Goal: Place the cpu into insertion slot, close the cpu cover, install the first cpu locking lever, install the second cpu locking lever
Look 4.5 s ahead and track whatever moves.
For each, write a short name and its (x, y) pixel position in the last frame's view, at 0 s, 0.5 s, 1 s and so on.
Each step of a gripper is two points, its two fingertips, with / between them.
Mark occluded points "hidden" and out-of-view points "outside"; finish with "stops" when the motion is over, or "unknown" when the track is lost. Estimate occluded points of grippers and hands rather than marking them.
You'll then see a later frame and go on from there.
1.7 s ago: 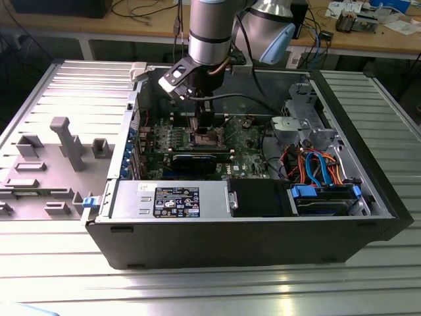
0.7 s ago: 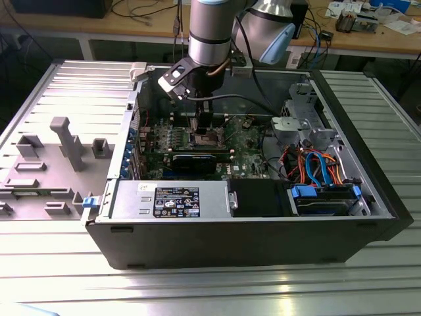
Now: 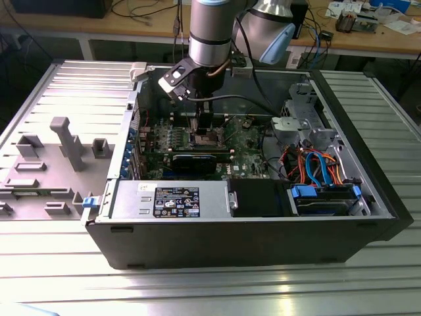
silver CPU chip: (199, 126) (200, 127) (200, 129) (201, 131) (201, 133) (202, 134) stops
gripper: (201, 134)/(200, 121) (202, 134)/(201, 122) (203, 136)/(202, 123) (203, 138)/(202, 125) (203, 140)/(202, 128) (204, 142)/(203, 129) stops

